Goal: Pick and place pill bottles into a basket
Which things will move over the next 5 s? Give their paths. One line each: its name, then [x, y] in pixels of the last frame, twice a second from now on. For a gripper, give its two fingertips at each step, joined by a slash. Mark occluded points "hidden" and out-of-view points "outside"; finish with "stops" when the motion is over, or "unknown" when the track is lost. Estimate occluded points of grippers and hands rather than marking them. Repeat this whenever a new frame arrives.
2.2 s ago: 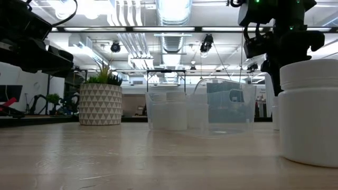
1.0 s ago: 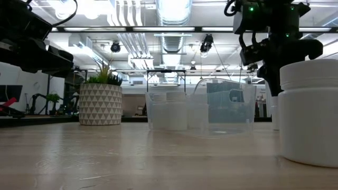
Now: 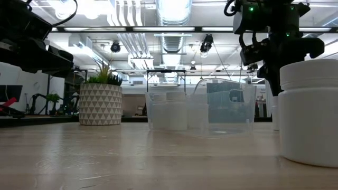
white pill bottle: [283, 111] [266, 93] [249, 75] [232, 56] [226, 64] [220, 71] [214, 79] [219, 94] [224, 108] [223, 110] [224, 110]
robot's right gripper: [283, 102]/[279, 103] [267, 72]/[263, 75] [248, 51]/[245, 56] [234, 48]/[230, 54] [229, 50]/[225, 56] [221, 49]/[217, 55] [216, 64]/[211, 69] [222, 76]/[216, 80] [226, 95]/[220, 97] stops

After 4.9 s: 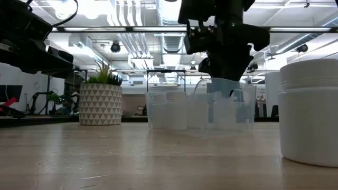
robot's right gripper: [227, 96]/[219, 99] [226, 96]/[218, 99] [224, 88]/[215, 92] [228, 43]/[217, 58] [254, 33]/[233, 55] [298, 4]/[261, 44] outside/[275, 44] outside/[278, 78] outside/[285, 96] outside/[283, 94] [331, 75]/[284, 91]

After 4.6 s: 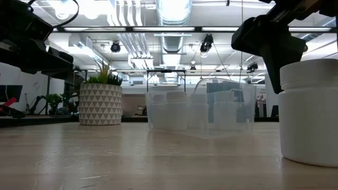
white pill bottle: [320, 113] [321, 113] [269, 61] [242, 59] [224, 73] [206, 87] [206, 97] [207, 106] [207, 110] stops
robot's left gripper: [70, 70]/[69, 70] [70, 70]/[69, 70] [69, 70]/[69, 70] [69, 71]/[69, 71] [69, 77]/[68, 76] stops
robot's right gripper: outside/[283, 94] [323, 77]/[288, 89] [281, 48]/[262, 59] [202, 8]/[198, 16] [203, 50]/[199, 54] [208, 72]/[203, 76] [205, 84]/[199, 88] [210, 94]/[204, 97] [210, 94]/[203, 98] stops

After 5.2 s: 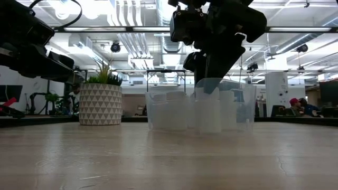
robot's left gripper: [69, 76]/[69, 76] [69, 76]/[69, 76] [69, 76]/[69, 76] [69, 76]/[69, 76] [69, 76]/[69, 76] [69, 75]/[69, 75] [70, 65]/[70, 65] [70, 49]/[69, 49] stops
robot's right gripper: [207, 92]/[199, 97] [208, 91]/[200, 96] [208, 90]/[200, 96] [209, 89]/[198, 97] [209, 72]/[197, 84] [191, 16]/[183, 29] outside/[206, 9] outside/[241, 4] [260, 10]/[260, 10] [269, 9]/[269, 9] [273, 18]/[273, 18]

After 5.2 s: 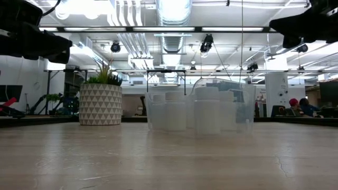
robot's left gripper: [69, 47]/[69, 47] [71, 48]/[71, 48] [72, 48]/[72, 48] [72, 49]/[72, 49] [75, 49]/[74, 49] stops
robot's right gripper: [269, 24]/[269, 24] [269, 32]/[269, 32] [273, 44]/[273, 44] [271, 60]/[271, 60] stops

